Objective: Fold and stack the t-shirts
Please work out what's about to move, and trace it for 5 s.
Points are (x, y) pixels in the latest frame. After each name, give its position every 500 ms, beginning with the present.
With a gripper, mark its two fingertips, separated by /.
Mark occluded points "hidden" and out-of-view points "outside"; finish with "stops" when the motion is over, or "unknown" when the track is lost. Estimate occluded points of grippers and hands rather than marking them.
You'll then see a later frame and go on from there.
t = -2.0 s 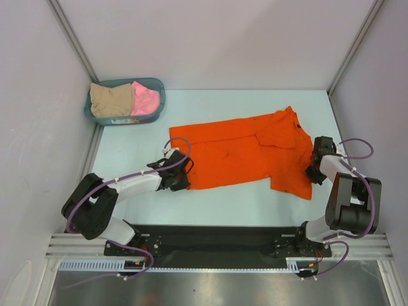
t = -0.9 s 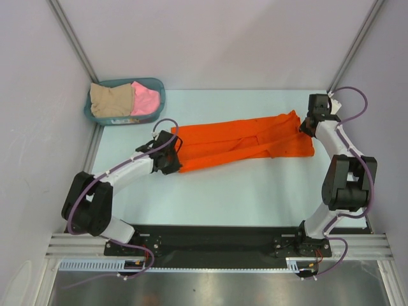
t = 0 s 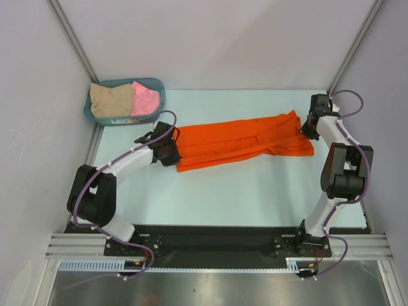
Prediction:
orange t-shirt: (244, 141) (244, 150) (244, 154) (244, 152) (245, 146) (245, 144) stops
robot's left gripper: (179, 162)/(179, 162) (181, 187)/(181, 187) (179, 190)/(179, 190) (180, 184)/(180, 184) (178, 171)/(178, 171) (177, 160)/(177, 160) (177, 157)/(177, 157) (177, 157)/(177, 157) (173, 157)/(177, 156) (166, 142)/(175, 138) (196, 160)/(203, 159)
robot's right gripper: (308, 137)/(308, 137) (318, 167)/(318, 167) (319, 183)/(319, 183) (317, 162)/(317, 162) (309, 142)/(309, 142) (307, 136)/(307, 136) (305, 134)/(305, 134) (304, 134)/(304, 134) (303, 134)/(304, 135) (296, 122)/(303, 124) (268, 139)/(272, 140)

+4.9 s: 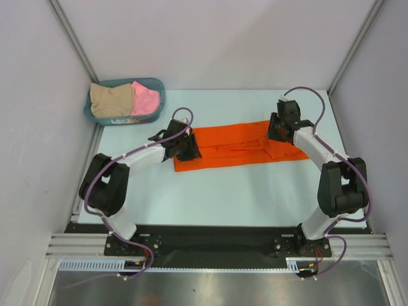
robot's left gripper: (193, 158)/(201, 156) (196, 161)/(201, 159) (193, 163)/(198, 161) (191, 164)/(196, 163) (188, 166)/(194, 164) (184, 165)/(191, 163) (183, 169)/(191, 167) (185, 169)/(193, 168) (177, 173)/(191, 170) (169, 177)/(183, 173) (172, 171)/(180, 167)
robot's right gripper: (268, 136)/(274, 137) (261, 150)/(261, 150) (260, 151)/(260, 151) (260, 147)/(260, 147) (259, 143)/(259, 143) (268, 135)/(271, 136) (290, 141)/(292, 142) (303, 150)/(303, 150) (304, 147)/(305, 147) (315, 140)/(320, 144) (308, 155)/(312, 160)

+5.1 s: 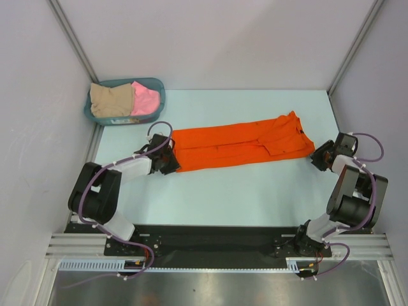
orange t-shirt: (244, 142) (244, 143) (245, 146) (246, 149) (247, 151) (246, 152) (243, 153) (241, 155) stops
robot's left gripper: (176, 170)/(180, 167) (180, 171)/(180, 171) (199, 188)/(199, 188) (230, 207)/(237, 207) (195, 169)/(210, 170) (187, 172)/(198, 173) (193, 182)/(193, 182) (202, 198)/(202, 198) (206, 201)/(206, 201) (203, 201)/(212, 200) (199, 198)/(209, 198)
robot's right gripper: (308, 156)/(312, 161) (306, 152)/(308, 156) (305, 136)/(305, 137) (305, 118)/(306, 120) (302, 116)/(304, 120) (300, 116)/(302, 119) (293, 112)/(294, 114) (277, 106)/(277, 106) (265, 100)/(266, 101) (269, 97)/(275, 102) (275, 122)/(285, 129)

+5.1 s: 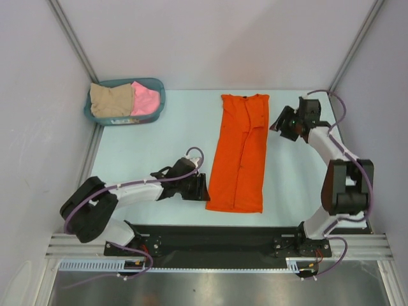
orange t-shirt: (239, 154) (239, 154) (239, 154) (239, 156) (238, 160) (238, 153) (239, 142) (240, 138) stops
robot's left gripper: (200, 198)/(209, 199) (209, 197)/(215, 198) (210, 200)/(214, 200) (211, 201)/(215, 201) (212, 210)/(212, 210) (217, 203)/(217, 203) (217, 153)/(217, 153) (222, 143)/(222, 143) (219, 143)/(219, 143) (219, 141)/(219, 141) (205, 141)/(210, 139)
robot's right gripper: (272, 128)/(281, 134) (256, 186)/(264, 188) (255, 201)/(262, 204) (258, 207)/(264, 210) (263, 210)/(263, 210) (268, 197)/(268, 197) (264, 150)/(264, 150) (266, 143)/(266, 143) (265, 140)/(265, 140) (265, 141)/(265, 141) (271, 131)/(274, 133)

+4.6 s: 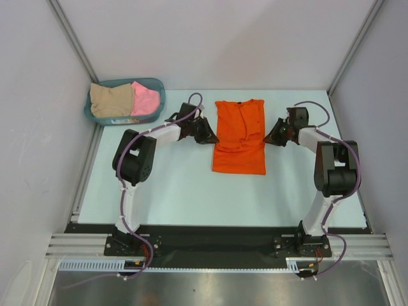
robot's left gripper: (217, 142)/(218, 141) (203, 143)/(208, 141) (200, 172)/(206, 172) (198, 174)/(203, 174) (218, 150)/(224, 149) (227, 145)/(231, 144) (220, 147)/(225, 145) (211, 170)/(219, 166) (213, 179)/(218, 172) (216, 173)/(219, 166) (215, 172)/(217, 166)
robot's right gripper: (265, 140)/(265, 141) (262, 134)/(267, 136) (236, 160)/(244, 160) (233, 144)/(241, 144) (248, 125)/(256, 126) (257, 138)/(257, 138) (269, 150)/(271, 151) (271, 166)/(276, 172) (265, 176)/(269, 183) (265, 169)/(267, 177) (264, 169)/(265, 177)

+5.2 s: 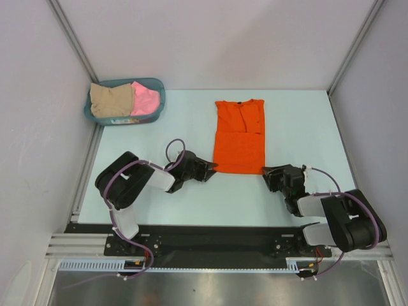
orange t-shirt: (240, 137) (240, 137) (240, 143) (238, 153) (237, 160) (236, 154) (235, 143) (235, 141) (235, 138) (235, 135) (235, 133)
robot's left gripper: (215, 171)/(216, 165) (215, 170)/(215, 167) (213, 172)/(213, 172) (214, 192)/(214, 192) (212, 198)/(212, 198) (209, 163)/(209, 163) (208, 134)/(208, 134) (212, 122)/(212, 122) (211, 119)/(211, 119) (213, 115)/(213, 115) (215, 113)/(215, 113)
robot's right gripper: (263, 168)/(264, 175) (263, 170)/(263, 173) (262, 178)/(262, 178) (267, 191)/(267, 191) (267, 198)/(267, 198) (265, 168)/(265, 168) (260, 126)/(260, 126) (260, 121)/(260, 121) (258, 117)/(258, 117) stops

